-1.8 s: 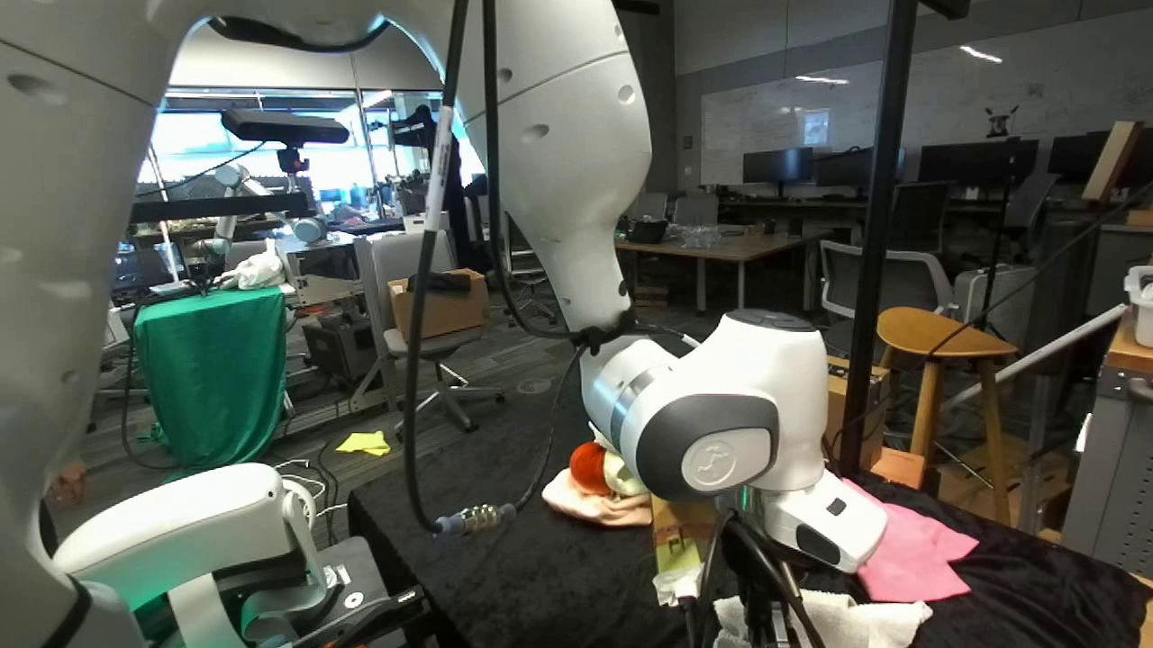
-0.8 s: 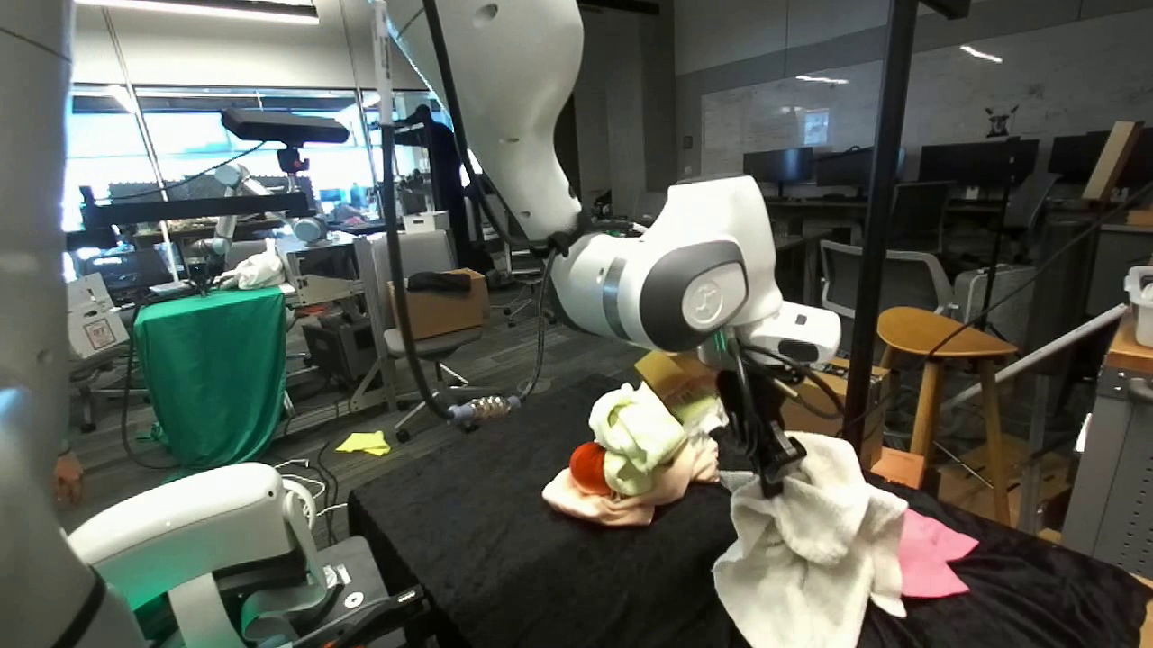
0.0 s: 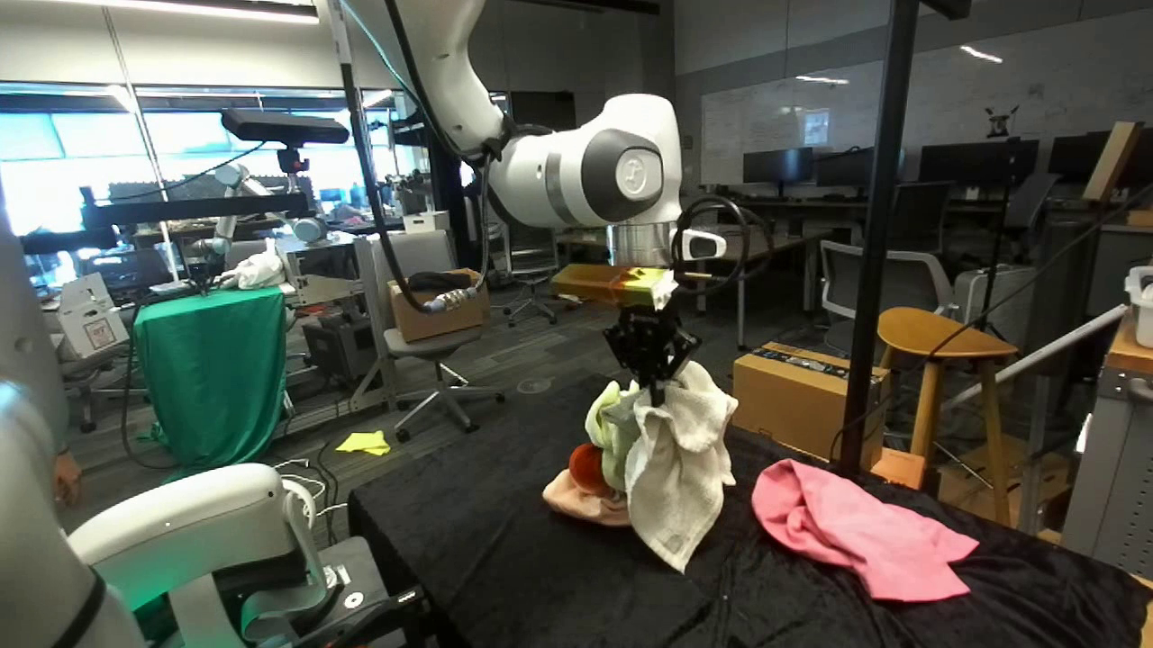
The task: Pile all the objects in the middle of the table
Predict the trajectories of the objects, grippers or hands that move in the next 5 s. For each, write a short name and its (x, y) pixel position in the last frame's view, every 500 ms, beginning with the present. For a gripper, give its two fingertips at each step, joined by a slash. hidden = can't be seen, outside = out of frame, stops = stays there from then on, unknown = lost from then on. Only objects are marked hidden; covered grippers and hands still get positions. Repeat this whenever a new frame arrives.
white towel: (679, 461) (654, 468) (632, 474) stops
gripper: (658, 404)/(650, 402) (619, 408)/(611, 406) (607, 426)/(599, 424) (610, 428)/(598, 425) (633, 415)/(593, 404) (665, 381)/(614, 371) (720, 380)/(659, 371) (833, 421)/(750, 413) (909, 457)/(818, 450) (921, 490)/(836, 486) (892, 486)/(816, 485)

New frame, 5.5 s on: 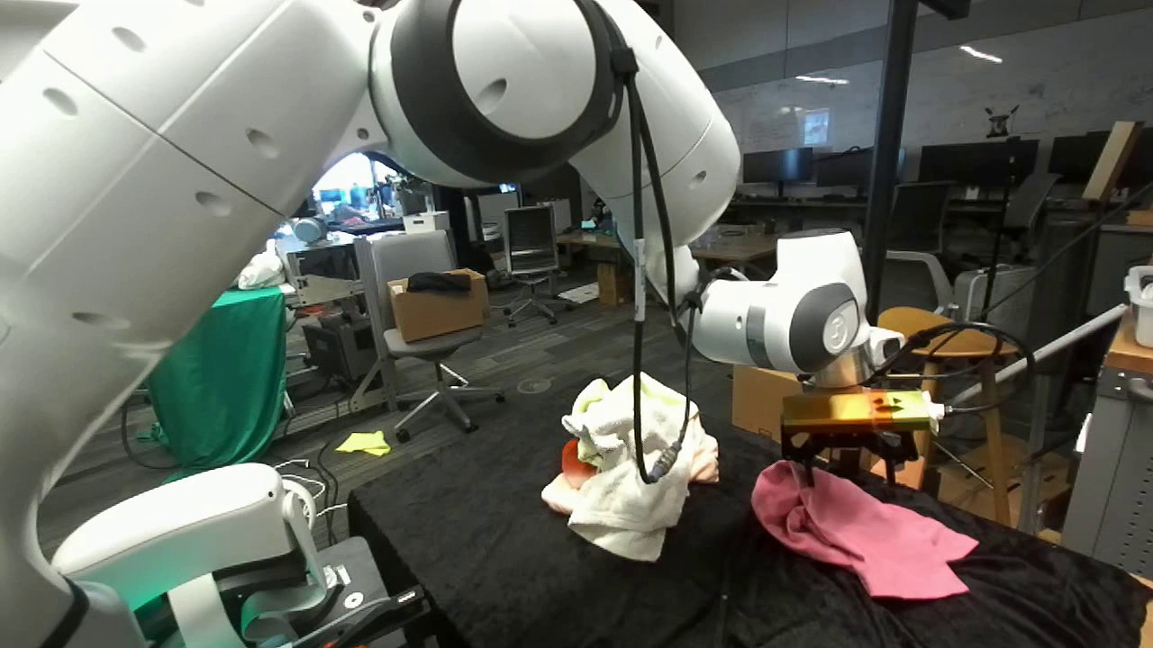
pink cloth: (859, 531) (858, 529) (858, 529) (858, 529) (859, 530) (861, 529) (867, 529) (862, 533) (843, 509) (819, 460) (759, 405)
gripper: (889, 484)/(815, 484) (860, 487)/(790, 484) (844, 486)/(775, 482) (860, 497)/(788, 492) (873, 517)/(799, 511) (877, 517)/(811, 512) (862, 515)/(838, 514) (852, 518)/(844, 518) (854, 478)/(846, 478) (849, 415)/(841, 416) (786, 350)/(779, 351)

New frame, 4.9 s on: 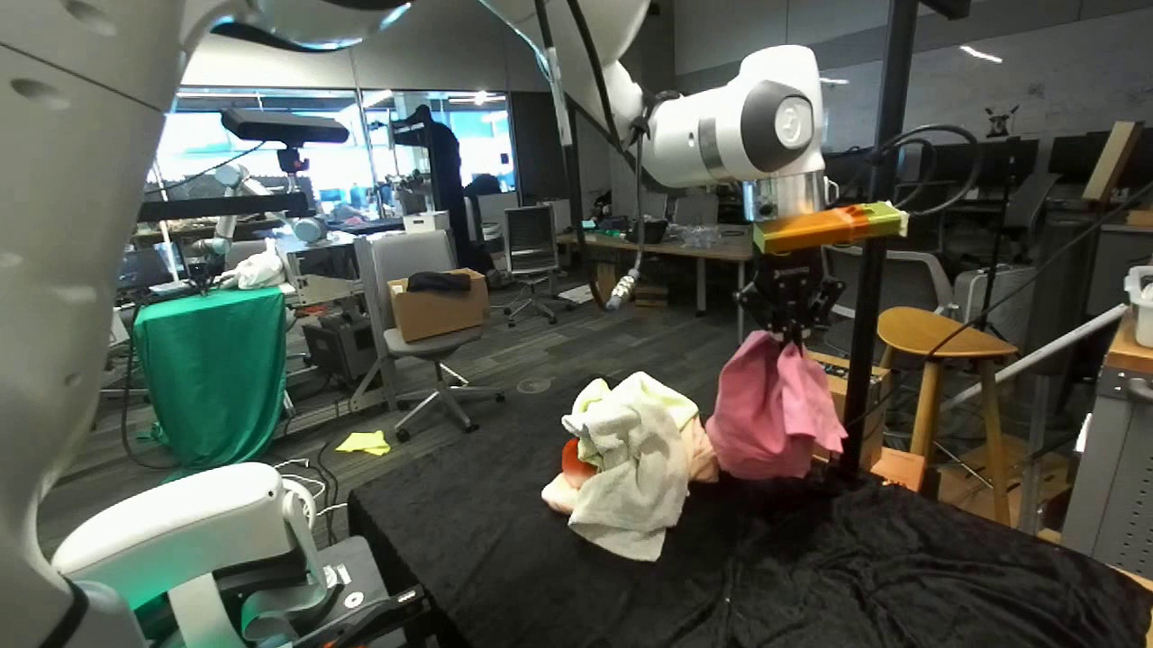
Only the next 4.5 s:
pink cloth: (771, 409) (694, 390) (668, 416) (656, 427) stops
gripper: (798, 357)/(791, 358) (702, 333)/(696, 335) (652, 366)/(646, 367) (629, 399)/(623, 399) (626, 401)/(612, 401) (642, 362)/(594, 363) (657, 314)/(590, 314) (658, 300)/(588, 290) (642, 331)/(576, 309) (680, 377)/(609, 358)

